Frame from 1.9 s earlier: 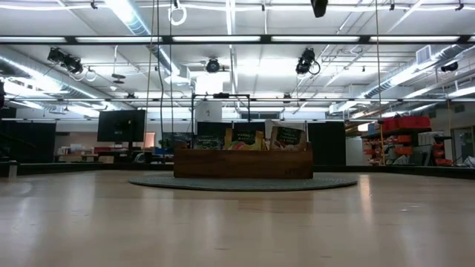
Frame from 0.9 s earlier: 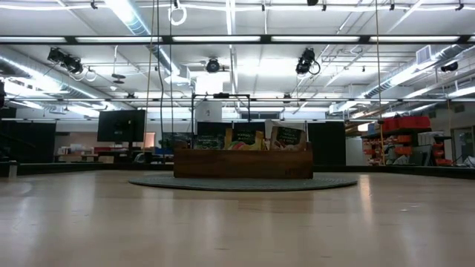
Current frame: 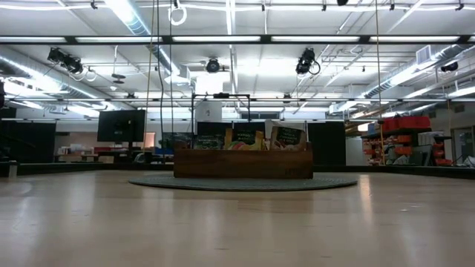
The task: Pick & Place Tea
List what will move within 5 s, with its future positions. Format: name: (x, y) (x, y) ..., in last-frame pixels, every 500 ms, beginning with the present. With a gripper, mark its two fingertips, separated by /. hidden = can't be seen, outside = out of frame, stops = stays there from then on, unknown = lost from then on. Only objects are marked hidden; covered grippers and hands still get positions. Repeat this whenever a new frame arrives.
dark tea packet: hidden hidden (232, 31) (212, 73) (200, 109) (203, 130) (205, 143) (206, 147) stops
robot's left gripper: outside outside (232, 4)/(232, 4) (199, 65)/(199, 65) (189, 103)/(189, 103) (198, 119)/(198, 119) (202, 131)/(202, 131) (202, 131)/(202, 130) (213, 94)/(214, 91) (207, 48)/(208, 40) (200, 28)/(200, 19)
robot's right gripper: outside outside outside outside outside outside outside/(309, 0) outside outside/(310, 7) (288, 50)/(293, 60) (283, 98)/(291, 106)

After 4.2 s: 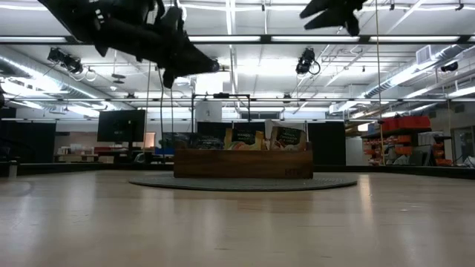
robot's left gripper: (213, 71)/(215, 65) (203, 36)/(204, 28) (200, 28)/(200, 19) (200, 25)/(201, 16) (200, 22)/(201, 13) (200, 23)/(201, 13) (200, 22)/(200, 13) (199, 20)/(200, 11) (199, 21)/(200, 11) (199, 21)/(200, 11) (199, 29)/(200, 20)
robot's right gripper: (301, 15)/(305, 26) (283, 70)/(290, 79) (280, 112)/(287, 120) (277, 142)/(286, 150) (276, 150)/(284, 158) (268, 153)/(276, 161) (270, 146)/(279, 152) (273, 161)/(282, 167) (272, 163)/(276, 165) (276, 155)/(276, 155) (282, 116)/(282, 116)

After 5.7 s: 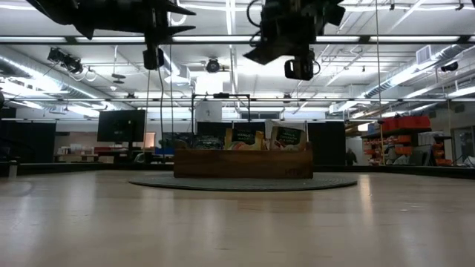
dark tea packet: (263, 53) (232, 2) hidden hidden hidden hidden hidden hidden hidden hidden hidden
robot's left gripper: (196, 27)/(195, 15) (188, 4)/outside outside outside outside outside outside outside outside outside outside
robot's right gripper: (275, 55)/(275, 55) (248, 7)/(248, 7) outside outside outside outside outside outside outside outside outside

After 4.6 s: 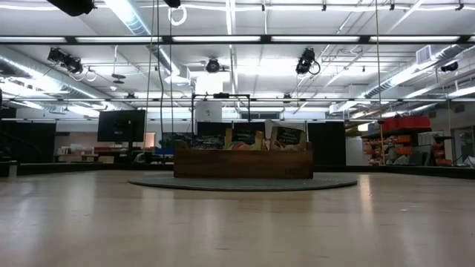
dark tea packet: hidden hidden hidden hidden (261, 1) (253, 10) (245, 14) (241, 9) (242, 16) (241, 21) (230, 25)
robot's left gripper: outside outside outside outside (225, 4)/outside (231, 4)/outside (232, 7)/outside (240, 14)/outside (239, 6)/(239, 5) (234, 26)/(234, 26) (223, 19)/(223, 19)
robot's right gripper: outside outside outside outside outside (277, 8)/(277, 8) (273, 14)/(273, 14) (267, 9)/(267, 9) (267, 12)/(267, 13) (270, 10)/(270, 24) (272, 15)/(275, 26)

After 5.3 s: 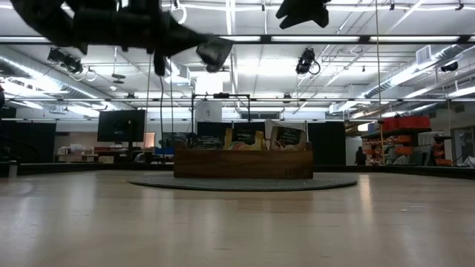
dark tea packet: (215, 53) (191, 93) (199, 115) (212, 128) (209, 138) (206, 148) stops
robot's left gripper: (208, 37)/(208, 37) (185, 80)/(185, 80) (193, 103)/(193, 103) (208, 115)/(208, 115) (203, 131)/(204, 130) (202, 125)/(206, 113) (207, 109)/(210, 96) (214, 115)/(215, 109) (191, 122)/(191, 121) (194, 144)/(194, 144) (196, 153)/(196, 153)
robot's right gripper: (276, 17)/(280, 27) (282, 27)/(286, 35) (285, 34)/(289, 41) (285, 35)/(290, 42) (285, 36)/(290, 43) (286, 37)/(291, 44) (287, 39)/(291, 46) (285, 42)/(290, 48) (283, 42)/(288, 49) (281, 45)/(286, 52) (280, 45)/(285, 51)

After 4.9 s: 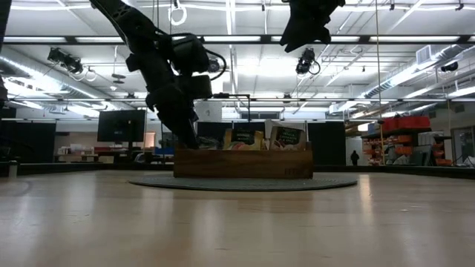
robot's left gripper: (196, 150)/(196, 150) (204, 148)/(204, 148) (225, 97)/(225, 95) (222, 48)/(222, 46) (220, 46)/(221, 44) (220, 47)/(221, 44) (217, 55)/(218, 53) (209, 93)/(212, 89) (220, 133)/(229, 119) (223, 155)/(234, 144) (217, 168)/(228, 157)
robot's right gripper: (280, 45)/(285, 51) (281, 46)/(285, 52) (270, 54)/(273, 61) (261, 112)/(265, 120) (257, 139)/(257, 140) (262, 146)/(262, 146) (265, 160)/(265, 160) (271, 130)/(271, 130) (273, 89)/(273, 89) (285, 69)/(285, 69) (286, 70)/(286, 70)

